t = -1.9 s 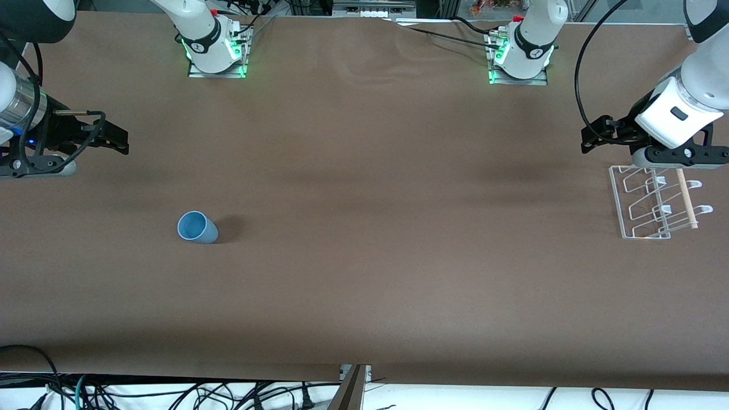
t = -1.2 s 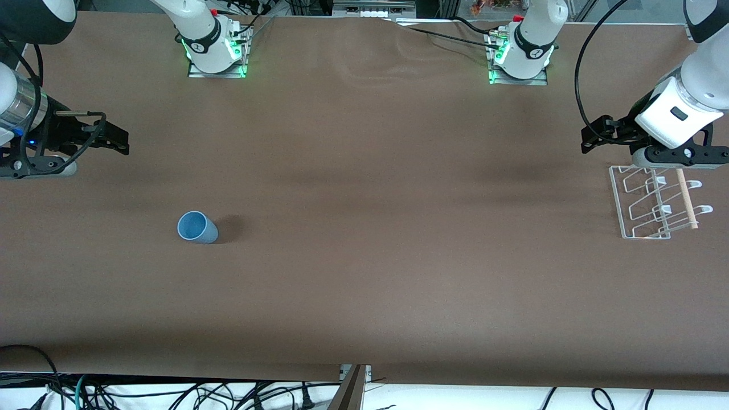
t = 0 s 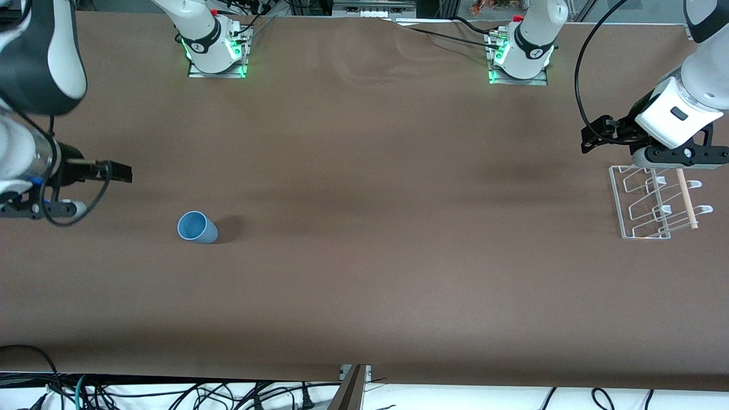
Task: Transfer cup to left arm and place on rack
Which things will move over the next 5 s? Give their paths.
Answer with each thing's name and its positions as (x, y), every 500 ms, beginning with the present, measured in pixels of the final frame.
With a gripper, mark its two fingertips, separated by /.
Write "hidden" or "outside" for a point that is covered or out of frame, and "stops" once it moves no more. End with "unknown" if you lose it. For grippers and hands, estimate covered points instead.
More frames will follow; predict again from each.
blue cup: (198, 228) (198, 228) (198, 228) (198, 228) (198, 228) (203, 224) (230, 232) (287, 230) (349, 221) (397, 212) (419, 204)
robot's left gripper: (584, 149)/(628, 150) (584, 148)/(628, 150) (584, 148)/(628, 150) (584, 148)/(628, 150) (584, 148)/(628, 150) (584, 148)/(628, 150) (583, 148)/(627, 150) (583, 148)/(627, 149) (558, 146)/(599, 153) (529, 146)/(561, 170) (508, 164)/(524, 199)
robot's right gripper: (86, 178)/(129, 178) (114, 212)/(151, 213) (138, 222)/(171, 223) (155, 223)/(186, 223) (167, 220)/(193, 220) (183, 221)/(186, 221) (202, 231)/(204, 231) (265, 229)/(267, 230) (334, 216)/(335, 216) (387, 206)/(388, 207) (404, 199)/(405, 199)

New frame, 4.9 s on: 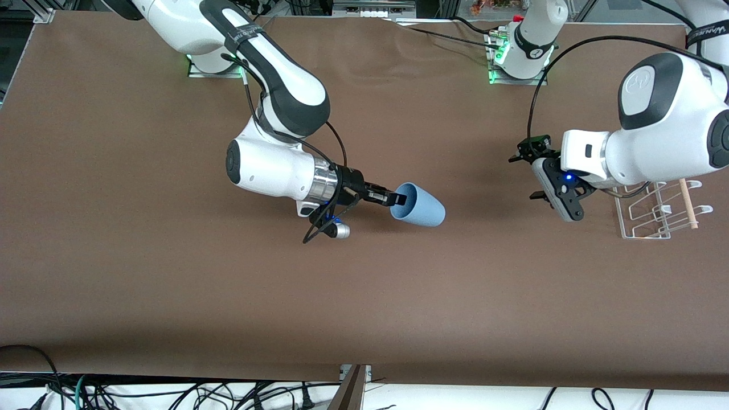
blue cup: (418, 205) (424, 201) (430, 198) (432, 196) (432, 196) (437, 193) (483, 189) hidden hidden hidden (672, 172)
robot's left gripper: (512, 160)/(531, 194) (482, 174)/(492, 214) (445, 175)/(452, 216) (433, 183)/(439, 219) (434, 187)/(438, 218) (439, 183)/(443, 215) (486, 177)/(490, 208) (567, 157)/(576, 187) (640, 161)/(656, 189) (655, 161)/(675, 185) (667, 161)/(687, 183)
robot's right gripper: (402, 200)/(403, 200) (413, 191)/(414, 192) (418, 189)/(419, 189) (418, 189)/(419, 189) (417, 189)/(420, 190) (383, 193)/(401, 206) (323, 208)/(348, 220) (239, 223)/(270, 229) (160, 226)/(198, 228) (102, 198)/(144, 200) (94, 177)/(137, 177)

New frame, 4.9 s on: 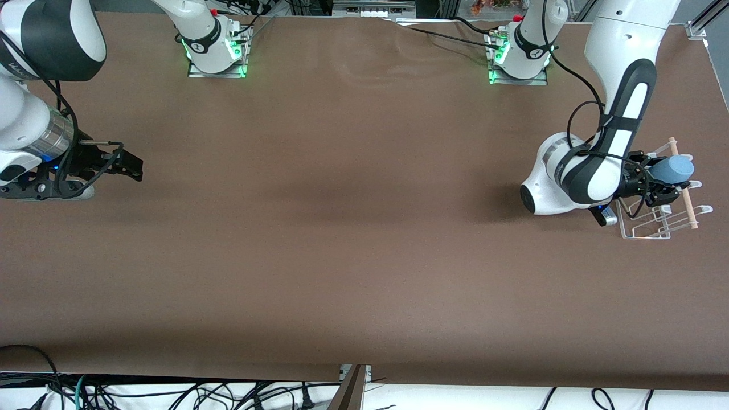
blue cup: (670, 171) (680, 178) (685, 186) (683, 192) (676, 196) (670, 200) (654, 216) stops
robot's left gripper: (666, 161)/(686, 183) (677, 169)/(697, 191) (683, 177)/(701, 199) (682, 183)/(698, 205) (679, 188)/(693, 210) (672, 191)/(685, 212) (667, 189)/(682, 214) (667, 189)/(685, 215) (656, 180)/(688, 201) (613, 181)/(657, 193) (566, 165)/(611, 171)
robot's right gripper: (94, 178)/(138, 177) (66, 169)/(113, 169) stops

